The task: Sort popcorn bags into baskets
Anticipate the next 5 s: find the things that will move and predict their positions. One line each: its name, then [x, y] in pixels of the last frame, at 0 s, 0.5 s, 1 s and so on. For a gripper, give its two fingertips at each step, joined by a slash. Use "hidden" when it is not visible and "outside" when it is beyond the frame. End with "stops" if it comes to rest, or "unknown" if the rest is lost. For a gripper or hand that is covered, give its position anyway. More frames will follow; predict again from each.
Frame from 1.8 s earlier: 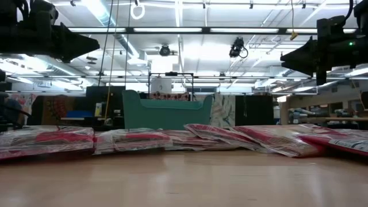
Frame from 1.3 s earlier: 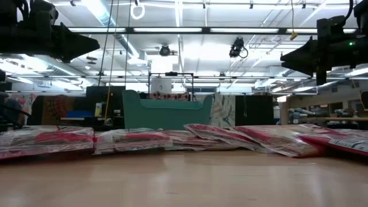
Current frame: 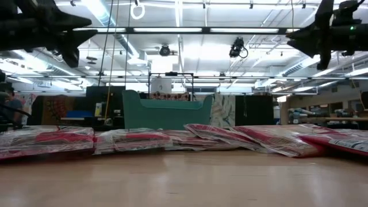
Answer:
red popcorn bag: [41, 143] [41, 143] [41, 143] [41, 143] [41, 143] [41, 144] [49, 126] [73, 83] [141, 62] [170, 67] [167, 100]
robot's left gripper: [97, 32]/[92, 23] [111, 58]/[107, 49] [100, 75]/[90, 67] [58, 99]/[22, 93] [55, 110]/[13, 114] [54, 129]/[8, 138] [36, 139]/[27, 141] [64, 86]/[63, 86] [146, 51]/[146, 51] [164, 64]/[164, 64] [163, 95]/[163, 95]
robot's right gripper: [286, 34]/[287, 40] [280, 25]/[277, 32] [269, 29]/[266, 36] [253, 29]/[251, 35] [246, 33]/[246, 39] stops

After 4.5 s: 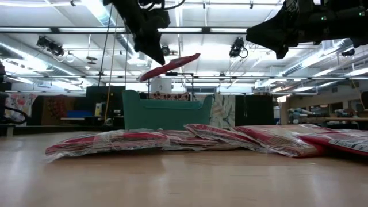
red popcorn bag: [170, 67] [167, 100] hidden hidden hidden hidden hidden hidden hidden hidden hidden
red popcorn bag: [108, 142] [108, 142] [108, 142] [108, 142] [108, 142] [107, 142] [103, 142] [117, 136] [120, 121] [160, 73] [173, 71]
robot's left gripper: [164, 64]/[164, 64] [163, 95]/[163, 95] [157, 100]/[160, 100] [169, 83]/[164, 83] [159, 90]/[145, 92] [112, 117]/[87, 120] [97, 135]/[74, 144] [102, 141]/[89, 148] [95, 123]/[95, 123] [131, 73]/[131, 73] [155, 66]/[155, 66]
robot's right gripper: [246, 32]/[245, 38] [246, 32]/[245, 38] [246, 33]/[245, 38] [246, 33]/[245, 39] [246, 34]/[245, 39] [245, 37]/[244, 42] stops

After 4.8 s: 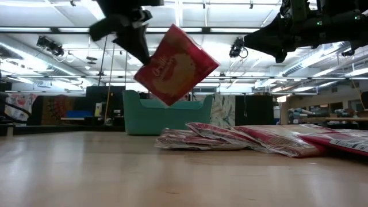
red popcorn bag: [176, 66] [170, 80] hidden hidden hidden hidden hidden hidden hidden hidden hidden
red popcorn bag: [229, 136] [229, 136] [229, 136] [229, 136] [229, 136] [229, 136] [235, 137] [243, 137] [239, 121] [217, 91] [196, 75]
red popcorn bag: [284, 140] [284, 140] [284, 140] [284, 140] [284, 140] [284, 140] [292, 140] [307, 141] [317, 142] stops
red popcorn bag: [345, 142] [345, 142] [345, 142] [345, 142] [345, 142] [345, 142] [351, 142] [359, 142] [364, 141] stops
robot's left gripper: [149, 64]/[149, 64] [152, 76]/[152, 76] [146, 93]/[146, 93] [154, 96]/[156, 97] [183, 89]/[178, 92] [200, 103]/[191, 108] [206, 127]/[193, 137] [211, 134]/[207, 137] [211, 106]/[211, 106] [199, 65]/[198, 65] [182, 52]/[182, 52]
robot's right gripper: [244, 39]/[244, 44] [244, 39]/[244, 44] [243, 38]/[243, 43] [244, 38]/[244, 43] [244, 38]/[244, 43] [248, 35]/[247, 41] [259, 26]/[257, 33] [258, 28]/[256, 34] [258, 29]/[256, 35] stops

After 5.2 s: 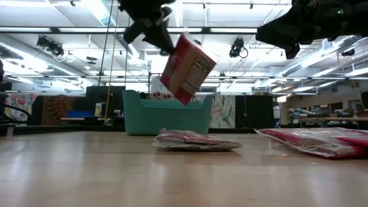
red popcorn bag: [187, 68] [175, 74] [163, 79] [158, 87] [161, 98] hidden hidden hidden hidden hidden hidden
red popcorn bag: [196, 140] [196, 140] [196, 140] [196, 140] [196, 140] [196, 140] [196, 140] [196, 140] [196, 140] [196, 140] [194, 132]
robot's left gripper: [175, 53]/[175, 53] [161, 63]/[161, 63] [158, 55]/[158, 55] [148, 78]/[148, 78] [151, 92]/[151, 92] [164, 87]/[166, 88] [175, 89]/[168, 90] [170, 99]/[148, 111] [174, 119]/[150, 135] [177, 130]/[156, 145] [169, 139]/[164, 143]

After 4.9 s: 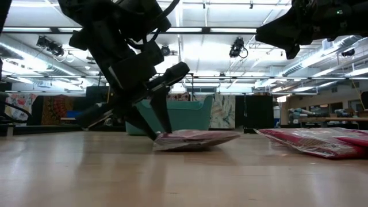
red popcorn bag: [196, 139] [186, 102] [174, 78] [163, 94] hidden hidden hidden hidden hidden hidden hidden
red popcorn bag: hidden hidden hidden hidden hidden hidden hidden hidden [3, 144] [16, 143] [23, 143]
robot's left gripper: [171, 138]/[160, 145] [178, 97]/[177, 98] [162, 79]/[162, 79] [160, 90]/[161, 91] [167, 90]/[170, 92] [133, 80]/[125, 69] [10, 99]/outside outside outside [68, 112]/[53, 122] [21, 99]/outside
robot's right gripper: [256, 32]/[255, 38] [256, 32]/[255, 39] [255, 32]/[254, 39] [255, 32]/[254, 38] [255, 33]/[254, 39] [255, 30]/[254, 35] [254, 7]/[254, 11] [251, 8]/[252, 11] [250, 8]/[251, 12] [246, 14]/[247, 19] [246, 13]/[245, 19]

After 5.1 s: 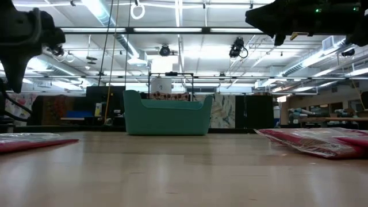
red popcorn bag: [23, 143] [23, 143] [23, 143] [23, 143] [23, 143] [23, 143] [23, 143] [23, 143] [29, 128] [35, 113] [39, 104]
robot's left gripper: [15, 94]/outside outside [12, 81]/outside outside outside outside outside outside outside outside [28, 88]/[28, 88]

